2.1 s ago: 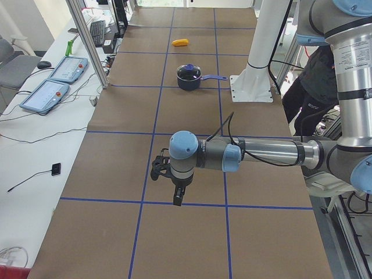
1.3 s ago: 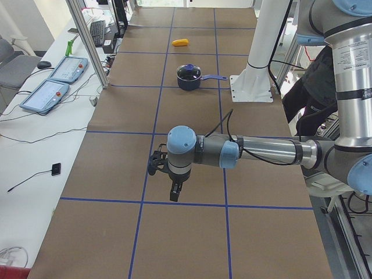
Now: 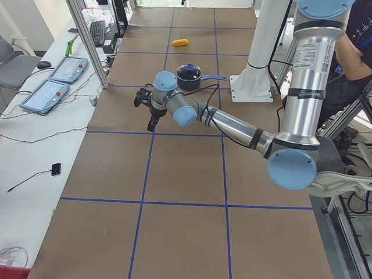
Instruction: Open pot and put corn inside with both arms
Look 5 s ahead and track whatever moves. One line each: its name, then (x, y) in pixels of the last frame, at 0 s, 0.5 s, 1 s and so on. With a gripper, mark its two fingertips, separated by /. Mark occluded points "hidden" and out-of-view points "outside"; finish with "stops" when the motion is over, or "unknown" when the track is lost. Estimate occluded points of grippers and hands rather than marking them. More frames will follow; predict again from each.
glass lid with blue knob: (189, 72) (189, 72) (189, 72) (189, 72) (189, 72) (189, 72) (189, 72) (188, 73) (183, 76) (182, 89) (185, 114)
robot's left gripper: (151, 130)/(158, 116) (165, 99)/(169, 87) (181, 72)/(182, 63) (188, 68)/(189, 60) (190, 70)/(191, 62) (190, 71)/(190, 62) (188, 72)/(189, 64) (188, 72)/(189, 67) (184, 70)/(184, 64) (179, 86)/(182, 80) (180, 115)/(186, 108)

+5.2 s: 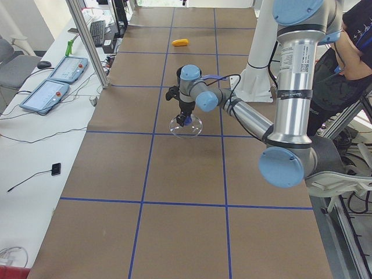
glass lid with blue knob: (186, 126) (186, 143) (187, 160) stops
robot's left gripper: (183, 130)/(189, 123) (184, 155)/(191, 147) (182, 160)/(190, 153) (178, 162)/(188, 151) (165, 174)/(175, 160) (161, 198)/(172, 180) stops
robot's right gripper: (184, 7)/(181, 2) (184, 7)/(181, 2) (184, 7)/(181, 2) (184, 7)/(181, 2) (184, 7)/(181, 2) (183, 7)/(181, 3) (181, 18)/(180, 14) (180, 34)/(179, 28) (177, 44)/(176, 39) (178, 47)/(177, 43) (176, 47)/(176, 45)

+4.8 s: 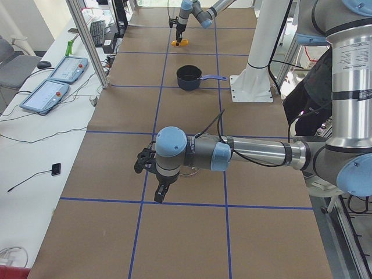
yellow corn cob: (180, 42) (174, 44) (177, 58) (181, 66) (185, 73) (188, 79) stops
robot's left gripper: (161, 198)/(170, 178) (161, 198)/(170, 178) (161, 199)/(170, 179) (162, 200)/(171, 180) (162, 201)/(171, 180) (162, 200)/(170, 180) (168, 203)/(173, 181) (176, 211)/(180, 189) stops
robot's right gripper: (177, 47)/(177, 44) (171, 49)/(171, 47) (172, 61)/(173, 59) (179, 71)/(179, 69) (179, 72)/(180, 67) (168, 54)/(168, 48) (165, 30)/(164, 24) (176, 13)/(174, 8) (190, 7)/(189, 2) (190, 4)/outside (187, 6)/(185, 1)

